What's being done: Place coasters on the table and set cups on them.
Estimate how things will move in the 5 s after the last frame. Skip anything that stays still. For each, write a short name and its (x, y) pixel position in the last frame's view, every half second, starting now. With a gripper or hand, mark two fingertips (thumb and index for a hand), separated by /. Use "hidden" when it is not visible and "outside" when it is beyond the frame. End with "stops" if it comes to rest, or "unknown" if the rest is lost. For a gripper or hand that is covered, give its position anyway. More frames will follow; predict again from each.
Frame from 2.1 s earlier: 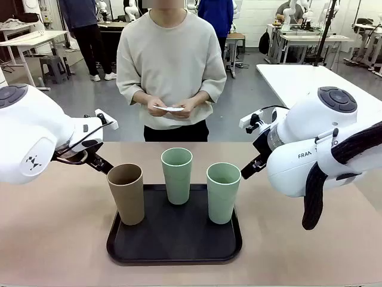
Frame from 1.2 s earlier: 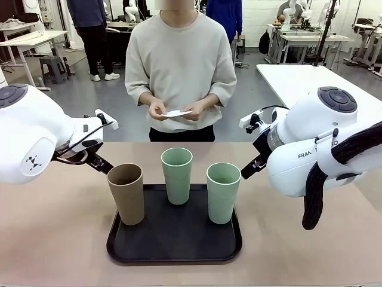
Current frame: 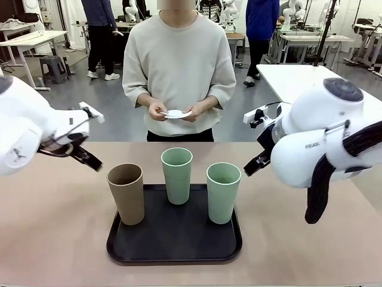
white coaster: (173, 113) (172, 113) (172, 114) (172, 114) (172, 113) (172, 113) (172, 112) (174, 113) (176, 121) (173, 148) hidden
white coaster: (178, 115) (178, 116) (178, 116) (177, 116) (177, 115) (178, 114) (178, 115) (180, 117) (187, 117) (199, 116) (196, 115)
hand on the left: (167, 112)/(166, 117) (167, 113)/(166, 117) (167, 113)/(166, 117) (167, 113)/(165, 117) (167, 113)/(165, 117) (167, 112)/(165, 116) (167, 111)/(165, 114) (168, 110)/(166, 113) (169, 120)/(169, 125) (169, 148)/(163, 154) (170, 148)/(164, 153)
hand on the right: (184, 112)/(182, 118) (183, 112)/(181, 118) (183, 112)/(181, 118) (182, 112)/(181, 118) (183, 112)/(181, 118) (183, 111)/(181, 117) (184, 111)/(182, 117) (186, 113)/(184, 119) (194, 114)/(191, 120) (204, 113)/(201, 119) (202, 112)/(199, 118)
robot's left gripper: (101, 170)/(81, 157) (77, 176)/(58, 164) (33, 190)/(11, 178) (35, 189)/(14, 178) (30, 157)/(28, 172) (2, 156)/(10, 184) outside outside outside stops
robot's right gripper: (268, 160)/(247, 173) (295, 173)/(272, 186) (322, 197)/(294, 215) (319, 197)/(292, 213) (324, 188)/(312, 170) (368, 196)/(373, 160) outside outside stops

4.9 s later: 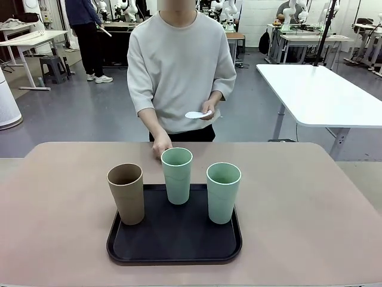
white coaster: (198, 115) (188, 117) (179, 119) (173, 120) (172, 119) (177, 118) (180, 116) (183, 115) stops
hand on the left: (170, 150)/(164, 156) (170, 137)/(166, 143) (170, 125)/(168, 130) (167, 120)/(167, 124) (166, 119)/(166, 123) (171, 116)/(170, 121) (174, 115)/(174, 120) (177, 114)/(177, 119) stops
hand on the right: (204, 112)/(201, 118) (194, 114)/(191, 120) (184, 116)/(181, 122) (178, 118)/(175, 123) (177, 117)/(174, 123) (181, 116)/(179, 121) (184, 115)/(183, 120) (187, 114)/(186, 119) stops
robot's right gripper: outside outside outside outside outside outside (358, 132)/(353, 129) (320, 122)/(321, 141) (319, 131)/(324, 152) (311, 112)/(319, 137) (283, 131)/(294, 151)

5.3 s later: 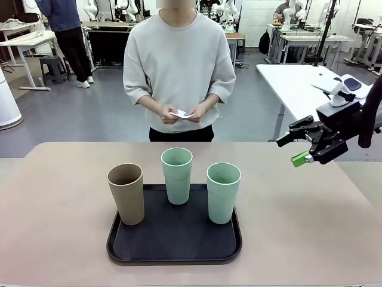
robot's right gripper: (279, 145)/(292, 163) (283, 147)/(297, 165) (282, 149)/(296, 167) (273, 168)/(291, 192) (257, 171)/(270, 192) (246, 179)/(258, 199) (243, 177)/(255, 198) (243, 177)/(255, 198) (244, 177)/(255, 199) (242, 176)/(251, 197) (239, 180)/(249, 201)

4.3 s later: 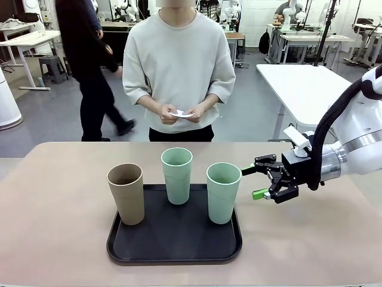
light green cup: (223, 192) (223, 192) (223, 192) (223, 192) (223, 192) (222, 192) (222, 192) (222, 192) (225, 186) (229, 160) (224, 133)
robot's right gripper: (242, 174)/(252, 196) (240, 179)/(250, 200) (236, 182)/(245, 204) (229, 181)/(237, 202) (225, 183)/(233, 204) (224, 184)/(232, 205) (215, 189)/(223, 209) (210, 191)/(218, 210) (213, 188)/(221, 206) (215, 156)/(225, 174) (208, 131)/(219, 147)

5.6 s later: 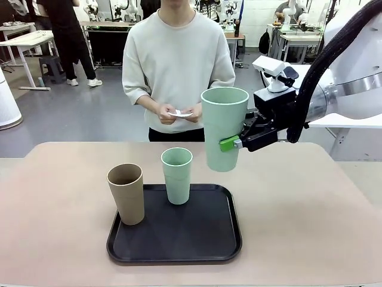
light green cup: (224, 127) (221, 116) (198, 95) (189, 93) (185, 96) (184, 100) (183, 104) (183, 109) (181, 116) (178, 123) (178, 124)
robot's right gripper: (208, 131)/(219, 147) (207, 121)/(216, 136) (185, 97)/(191, 106) (170, 94)/(174, 103) (178, 99)/(182, 109) (179, 101)/(182, 110) (178, 105)/(181, 114) (175, 108)/(177, 118) (175, 118)/(176, 127) (172, 124)/(173, 133) (173, 125)/(173, 133)

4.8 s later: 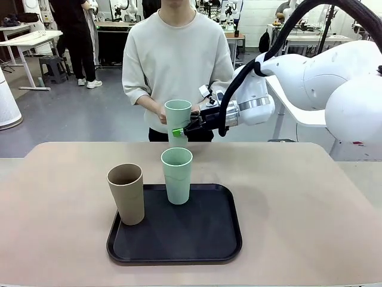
light green cup: (178, 124) (177, 124) (177, 124) (178, 127) (178, 130) (177, 135) (177, 138) (177, 140) stops
robot's right gripper: (173, 125)/(173, 133) (172, 125)/(172, 133) (172, 125)/(172, 133) (172, 127)/(172, 136) (172, 135)/(173, 144) (172, 139)/(173, 147) (172, 139)/(173, 148) stops

